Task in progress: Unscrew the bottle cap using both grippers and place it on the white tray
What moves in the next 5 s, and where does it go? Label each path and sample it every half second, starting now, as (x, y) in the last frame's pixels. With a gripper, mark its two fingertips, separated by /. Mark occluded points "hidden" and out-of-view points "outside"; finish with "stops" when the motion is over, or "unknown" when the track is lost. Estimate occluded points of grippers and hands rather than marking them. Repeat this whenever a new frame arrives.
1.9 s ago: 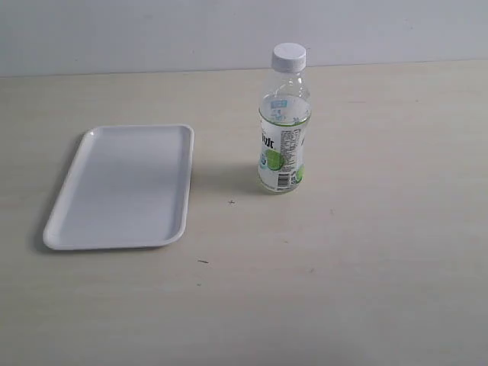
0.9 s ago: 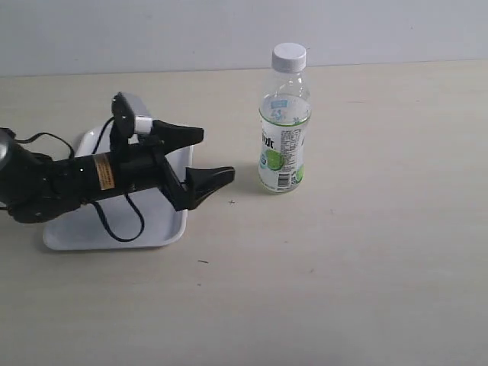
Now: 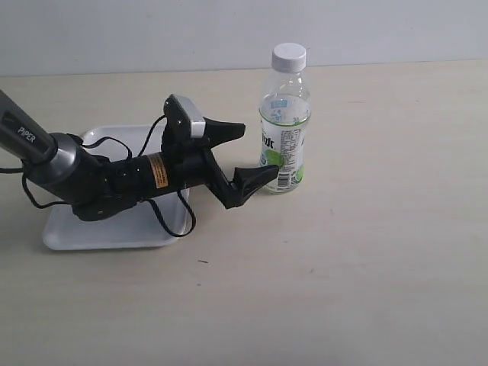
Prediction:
white bottle cap: (289, 57) (289, 57) (289, 57) (289, 57) (289, 57) (290, 59) (291, 60) (295, 63) stops
robot's left gripper: (249, 130)/(281, 169) (269, 134)/(301, 176) (279, 133)/(311, 176) (277, 130)/(311, 169) (281, 133)/(316, 172) (290, 137)/(318, 168) (293, 140)/(315, 165) (296, 141)/(317, 168) stops

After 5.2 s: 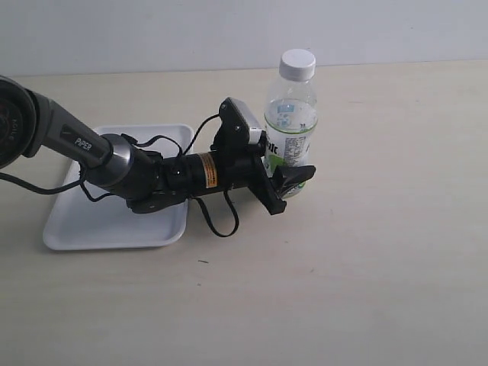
white bottle cap: (297, 65) (298, 66) (300, 67) (304, 71) (307, 74) stops
robot's right gripper: outside (468, 13)/(468, 13) (321, 35)/(321, 35) (287, 57)/(327, 41) (286, 64)/(328, 48) (283, 69)/(325, 54) (284, 76)/(325, 60) (286, 82)/(319, 70) (288, 84)/(317, 68) (290, 87)/(313, 66) (293, 89)/(309, 64)

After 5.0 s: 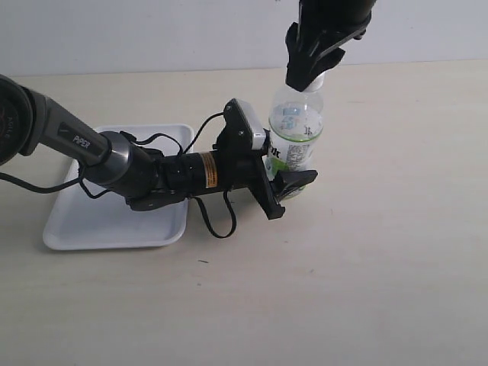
robot's right gripper: (293, 89)/(309, 64) (303, 93)/(300, 62) (311, 93)/(294, 61) (312, 97)/(293, 55) (274, 99)/(295, 60) (268, 85)/(309, 67) (279, 86)/(317, 67) (281, 92)/(314, 76) (280, 87)/(313, 71) (280, 87)/(314, 71) (285, 86)/(318, 70)

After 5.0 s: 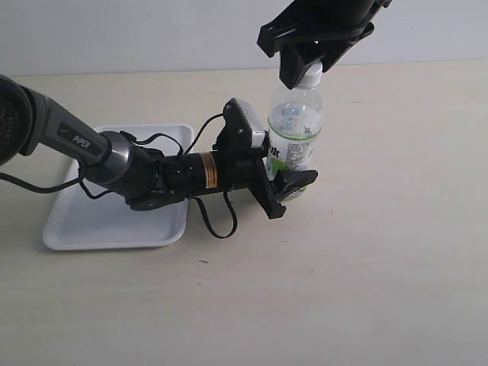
white bottle cap: (303, 72) (304, 71) (304, 71) (302, 71) (302, 71) (303, 69) (291, 64) (294, 65) (298, 67) stops
robot's right gripper: (285, 86)/(318, 70) (286, 81)/(320, 64) (287, 80)/(317, 66) (291, 86)/(309, 61) (302, 90)/(299, 58) (314, 85)/(289, 57) (301, 67)/(301, 66) (322, 88)/(282, 45) (279, 68)/(326, 45) (273, 65)/(327, 53) (266, 60)/(314, 50)

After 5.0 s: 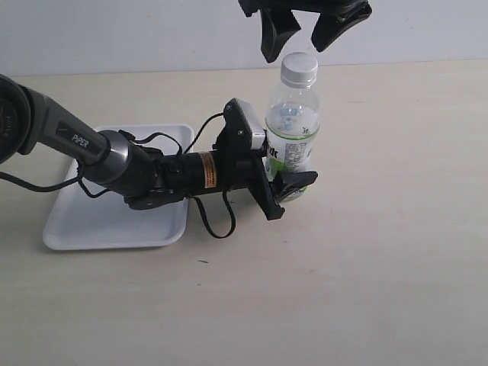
white bottle cap: (299, 68) (299, 68) (299, 68) (299, 68) (301, 69) (300, 69) (299, 67) (299, 65) (309, 31) (322, 4) (348, 1)
robot's right gripper: (266, 60)/(314, 50) (269, 68)/(315, 56) (275, 70)/(323, 57) (277, 77)/(318, 65) (281, 77)/(313, 66) (287, 84)/(304, 60) (303, 87)/(288, 56) (312, 83)/(281, 59) (314, 71)/(281, 47) (325, 24)/outside (332, 13)/outside

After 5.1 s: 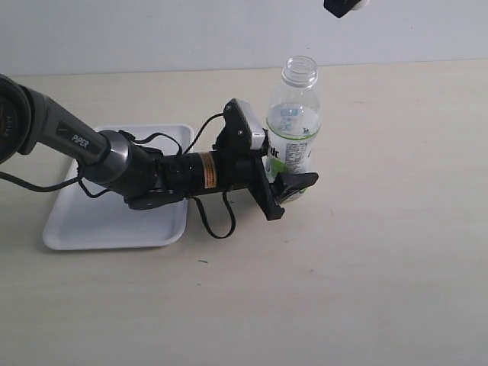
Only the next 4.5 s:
white bottle cap: (353, 1) (353, 0) hidden hidden hidden (151, 175) (149, 201) (153, 208) stops
robot's left gripper: (302, 144)/(321, 177) (292, 135)/(315, 175) (280, 145)/(301, 187) (235, 151)/(252, 179) (167, 126)/(168, 127) (25, 98)/(26, 98) (36, 90)/(36, 90) (38, 91)/(38, 91) (58, 90)/(59, 90) (53, 84)/(54, 85)
robot's right gripper: (331, 13)/outside (330, 13)/outside (334, 0)/outside outside (174, 36)/(206, 20) (124, 187)/(152, 171) (128, 212)/(156, 196) (88, 94)/(123, 80) outside outside

